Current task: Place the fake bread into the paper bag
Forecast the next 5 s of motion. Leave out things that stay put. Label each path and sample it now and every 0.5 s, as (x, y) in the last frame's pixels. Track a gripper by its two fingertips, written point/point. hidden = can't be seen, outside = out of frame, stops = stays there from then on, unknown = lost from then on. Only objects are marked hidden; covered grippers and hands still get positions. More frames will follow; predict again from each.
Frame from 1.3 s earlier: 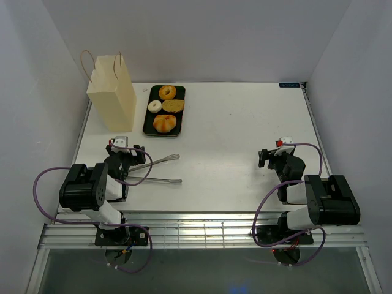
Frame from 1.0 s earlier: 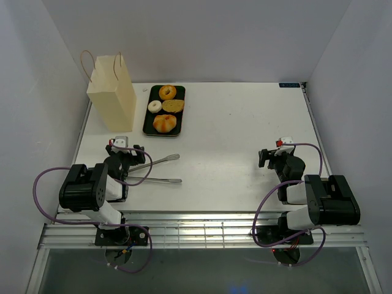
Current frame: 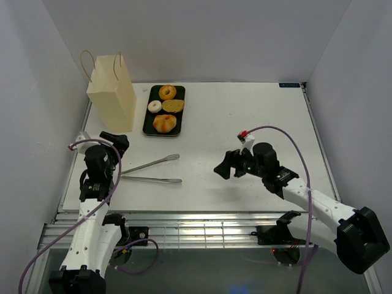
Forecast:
metal tongs: (153, 171) (152, 168) (151, 164) (150, 160) (149, 159) (149, 159) (152, 160) (169, 159) (187, 159) stops
robot's left gripper: (114, 150)/(125, 136) (126, 155)/(139, 144) (126, 157)/(140, 147) (126, 157)/(140, 147) (121, 152)/(138, 144) (129, 151)/(146, 146) (136, 158)/(149, 155) (154, 162)/(159, 161) (176, 161)/(189, 159) (173, 165)/(190, 165) (177, 170)/(193, 173)
robot's right gripper: (215, 168)/(228, 163) (172, 195)/(186, 184) (161, 194)/(175, 185) (165, 164)/(179, 160) (176, 156)/(190, 151) (200, 161)/(215, 154) (209, 160)/(224, 152) (211, 161)/(226, 154) (215, 162)/(231, 155) (217, 166)/(233, 159) (220, 165)/(237, 159)

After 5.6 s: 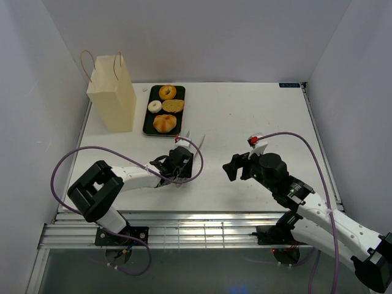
metal tongs: (189, 157) (197, 153) (177, 137) (151, 125) (149, 123) (154, 121) (167, 119) (167, 117) (174, 116) stops
robot's left gripper: (181, 168)/(191, 170) (188, 160)/(197, 162) (172, 148)/(178, 147) (145, 136)/(150, 133) (143, 134)/(147, 130) (147, 132)/(151, 127) (164, 127)/(171, 125) (160, 121)/(170, 121) (167, 123)/(177, 125) (168, 121)/(177, 123) (170, 121)/(177, 123)

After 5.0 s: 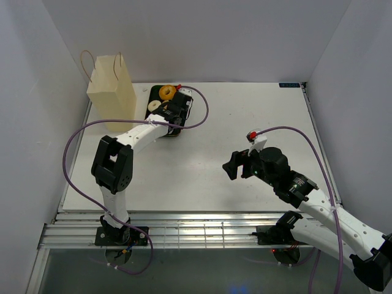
metal tongs: (177, 116) (177, 116) (172, 109) (156, 77) (120, 52) (104, 63) (108, 80) (110, 84) (108, 84) (106, 78) (109, 68)
bread slice: (172, 106) (172, 106) hidden (151, 40) (116, 28) (102, 43) (109, 63) (111, 68) (111, 74) hidden hidden
robot's left gripper: (170, 121)/(177, 123) (172, 120)/(177, 121) (169, 114)/(173, 115) (159, 91)/(164, 91) (118, 60)/(123, 59) (104, 71)/(108, 69) (109, 90)/(113, 89) (110, 94)/(114, 92) (106, 94)/(113, 91) (105, 94)/(112, 91) (105, 82)/(112, 78)

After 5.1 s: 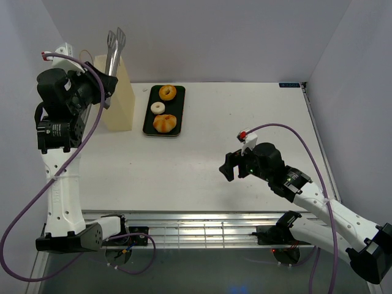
metal tongs: (112, 64) (158, 98) (162, 114) (156, 117) (155, 116) stops
robot's left gripper: (109, 81)/(116, 78) (150, 107)/(157, 106) (157, 124)/(163, 122) (152, 126)/(161, 124) (151, 122)/(160, 121) (146, 119)/(156, 119) (147, 122)/(156, 121) stops

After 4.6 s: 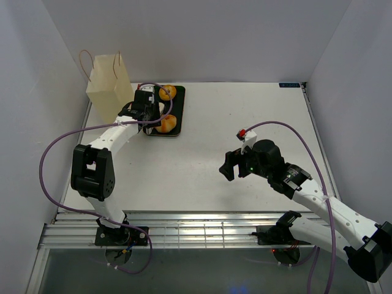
metal tongs: (154, 117) (152, 114) (150, 106) (138, 75) (105, 62) (100, 77) (99, 79) (101, 76) (116, 70) (154, 75) (167, 100)
small white donut: (158, 108) (157, 104) (155, 93) (143, 53) (105, 36) (99, 56) (100, 60) hidden hidden hidden hidden
robot's left gripper: (147, 123)/(158, 122) (147, 123)/(155, 122) (146, 113)/(153, 113) (132, 83)/(140, 81) (102, 76)/(110, 73) (97, 92)/(106, 89) (95, 94)/(106, 89) (94, 94)/(106, 89) (110, 82)/(120, 79) (150, 86)/(159, 85) (173, 122)/(181, 122)

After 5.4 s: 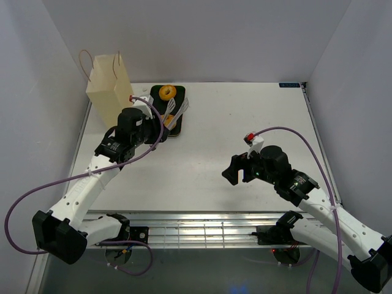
metal tongs: (167, 122) (157, 133) (154, 136) (155, 136) (157, 136) (157, 137) (156, 137) (156, 133) (154, 123) (149, 75) (130, 55)
golden croissant: (165, 123) (165, 123) (165, 123) (165, 123) (165, 123) (165, 123) (165, 123) (164, 120) (164, 106) (157, 48) (132, 27)
robot's left gripper: (159, 131)/(169, 131) (148, 140)/(158, 139) (148, 143)/(158, 143) (150, 143)/(159, 142) (152, 144)/(160, 144) (153, 144)/(159, 144) (154, 144)/(158, 144) (153, 140)/(158, 140) (153, 131)/(157, 131) (147, 87)/(151, 86) (109, 70)/(114, 69)

